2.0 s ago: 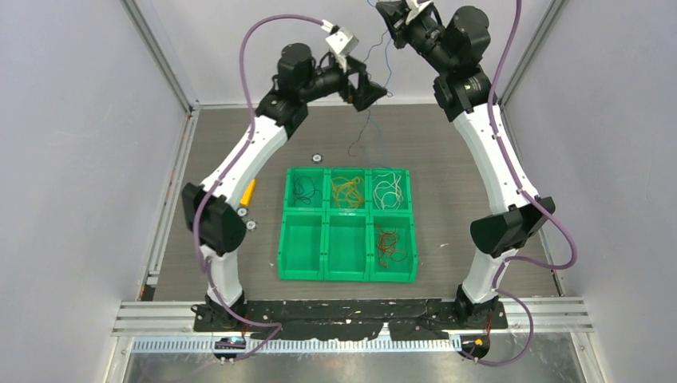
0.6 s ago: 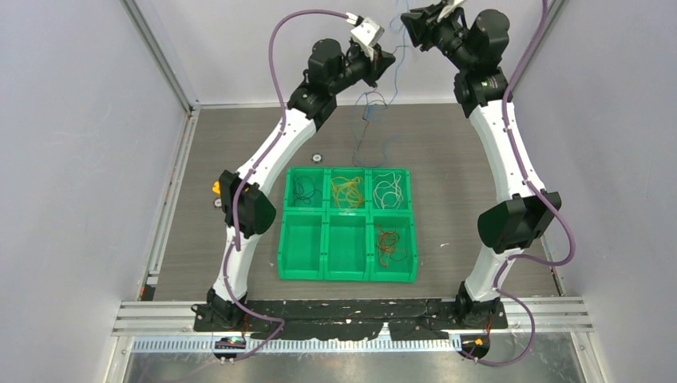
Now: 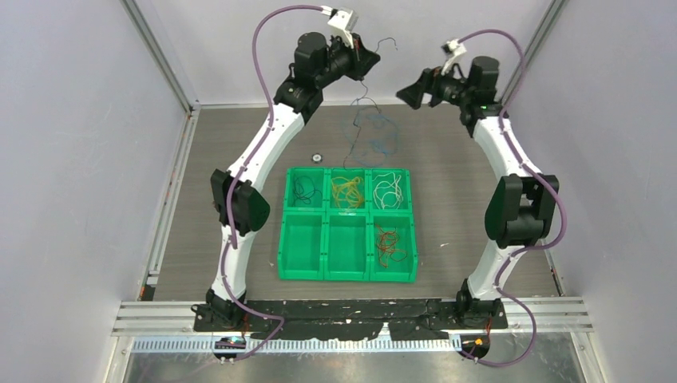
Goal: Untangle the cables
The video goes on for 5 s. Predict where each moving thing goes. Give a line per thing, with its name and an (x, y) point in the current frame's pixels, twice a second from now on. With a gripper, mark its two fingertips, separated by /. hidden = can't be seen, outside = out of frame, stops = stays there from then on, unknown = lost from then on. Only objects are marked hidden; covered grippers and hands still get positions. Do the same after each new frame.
thin black cable: (365, 100) (371, 74) (355, 58) (333, 67) (267, 61) (249, 93) (283, 150) (293, 183) (288, 176) (299, 216) (303, 236)
thin blue cable: (372, 129) (375, 131) (378, 131) (382, 130) (389, 136) (394, 140) stops
robot's left gripper: (379, 56)/(380, 56) (377, 39)/(378, 39) outside outside (239, 2)/(240, 2) (244, 54)/(245, 54) (269, 94)/(270, 95) (287, 133)/(287, 133) (278, 107)/(279, 107) (308, 177)/(309, 178) (309, 217)/(309, 217)
robot's right gripper: (395, 94)/(413, 86) (350, 86)/(353, 83) (381, 113)/(386, 109) (405, 130)/(407, 129) (417, 128)/(418, 127) (428, 133)/(428, 132) (427, 135)/(427, 135) (427, 135)/(427, 135) (427, 136)/(427, 135) (426, 136)/(426, 136) (427, 143)/(427, 143)

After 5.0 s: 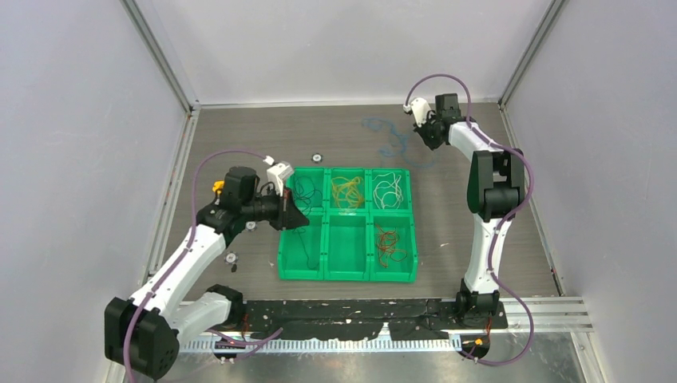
thin black cable: (304, 238) (305, 243) (305, 249) (303, 249) (301, 248) (302, 248) (303, 249) (303, 249) (303, 254) stops
thin blue cable: (395, 140) (395, 140) (395, 140) (395, 140) (395, 140) (395, 140) (395, 140) (398, 128) (409, 74) (417, 52) (418, 55)
thin blue cable: (387, 141) (387, 141) (387, 141) (387, 141) (387, 141) (387, 141) (387, 141) (389, 140) (395, 146) (405, 172) (403, 172)
robot's left gripper: (308, 221)/(309, 221) (306, 246)/(307, 246) (310, 270)/(310, 271) (314, 271)/(314, 271) (309, 219)/(309, 220) (301, 225)/(301, 226) (301, 220)/(304, 231) (296, 182)/(308, 215) (339, 103)/(358, 132) (387, 99)/(402, 125) (376, 119)/(391, 141)
robot's right gripper: (427, 143)/(427, 143) (428, 145)/(428, 145) (427, 151)/(427, 151) (427, 155)/(427, 155) (427, 154)/(427, 154) (429, 154)/(429, 154) (429, 154)/(429, 154) (420, 117)/(421, 116) (428, 30)/(428, 29) (431, 1)/(431, 1) (429, 3)/(430, 2)

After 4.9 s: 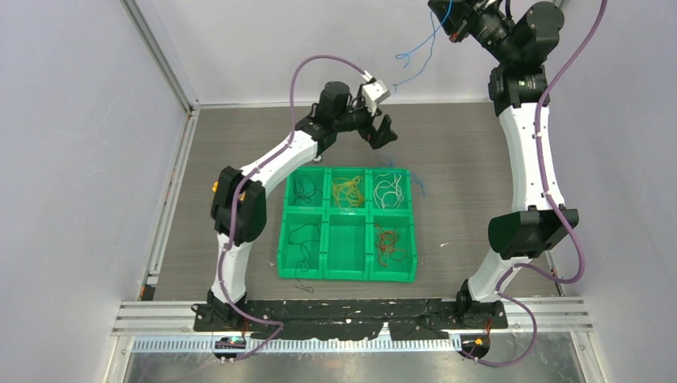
thin blue cable: (420, 50) (398, 103) (365, 132) (359, 143) (356, 146) (355, 173) (356, 199) (369, 203) (356, 201) (346, 228) (345, 236)
robot's left gripper: (382, 114)/(397, 136) (305, 98)/(326, 122) (347, 130)/(361, 156) (355, 149)/(360, 156) (343, 181)/(344, 183) (307, 191)/(322, 213) (299, 194)/(315, 215) (299, 193)/(315, 215) (298, 193)/(315, 214) (292, 188)/(310, 205) (284, 183)/(303, 196)
robot's right gripper: (430, 1)/(431, 1) (398, 65)/(398, 65) (363, 107)/(363, 106) (356, 117)/(356, 117) (360, 120)/(360, 120) (358, 157)/(358, 156) (358, 184)/(358, 184) (370, 185)/(370, 185) (357, 182)/(357, 182) (338, 212)/(338, 212) (345, 232)/(345, 231)

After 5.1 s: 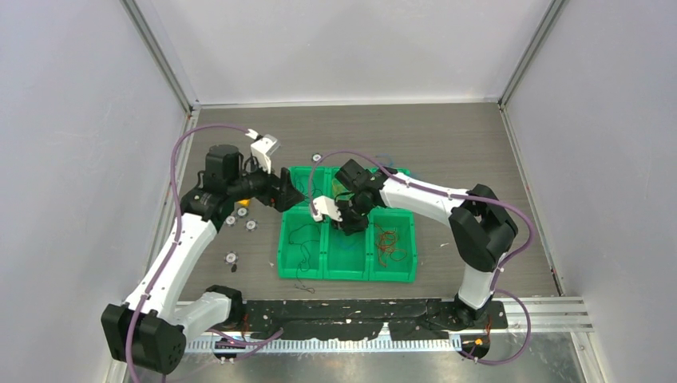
robot's left gripper: (284, 183)/(304, 196) (287, 178)/(305, 193) (308, 241)/(306, 268) (310, 251)/(299, 280) (300, 267)/(299, 270) (294, 238)/(294, 239) (297, 236)/(293, 245) (300, 209)/(296, 239) (300, 209)/(299, 237) stops
robot's right gripper: (347, 234)/(345, 230) (349, 221)/(345, 199) (369, 203)/(371, 183) (381, 200)/(386, 182) (384, 198)/(390, 181) (385, 194)/(392, 178) (386, 193)/(394, 176) (411, 161)/(424, 151) (414, 172)/(427, 165) (431, 182)/(446, 174) (416, 186)/(431, 178)

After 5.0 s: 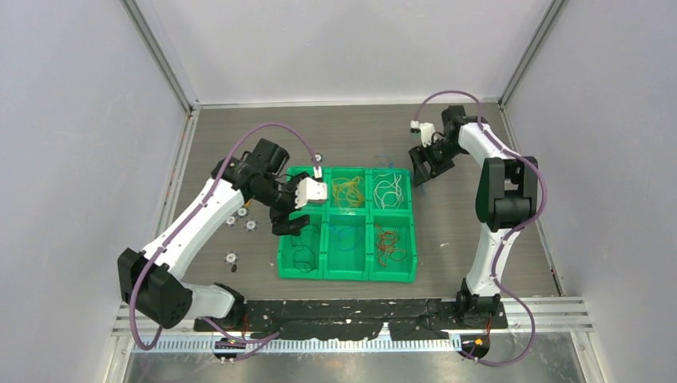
thin blue cable: (403, 172) (410, 157) (417, 111) (407, 110) (383, 170) (382, 195) (373, 201) (359, 218) (341, 229) (344, 240) (342, 251)
robot's left gripper: (301, 206)/(300, 234) (301, 199)/(301, 228) (298, 152)/(313, 181) (322, 106)/(338, 140) (354, 157)/(362, 194) (356, 174)/(364, 194) (361, 189)/(363, 194) (360, 184)/(361, 185) (349, 201)/(349, 202) (356, 215)/(357, 216) (342, 229)/(343, 230)
robot's right gripper: (417, 185)/(431, 177) (441, 169)/(442, 169) (454, 98)/(454, 98) (426, 91)/(426, 90) (381, 166)/(381, 165) (373, 178)/(373, 177) (372, 180)/(373, 180) (369, 199)/(369, 198) (389, 207)/(395, 188) (409, 208)/(416, 191) (408, 203)/(415, 186)

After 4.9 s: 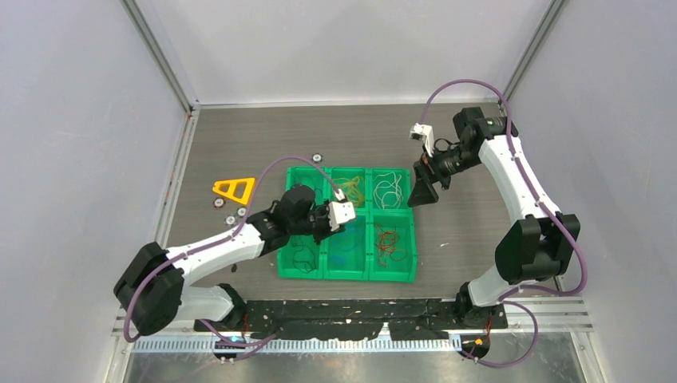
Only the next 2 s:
robot's left gripper: (344, 228)/(344, 228) (343, 227)/(344, 228) (342, 213)/(342, 243) (321, 147)/(337, 179) (235, 129)/(265, 137)
robot's right gripper: (409, 204)/(416, 187) (409, 203)/(416, 186) (409, 202)/(416, 186) (417, 179)/(429, 164) (439, 150)/(461, 146)

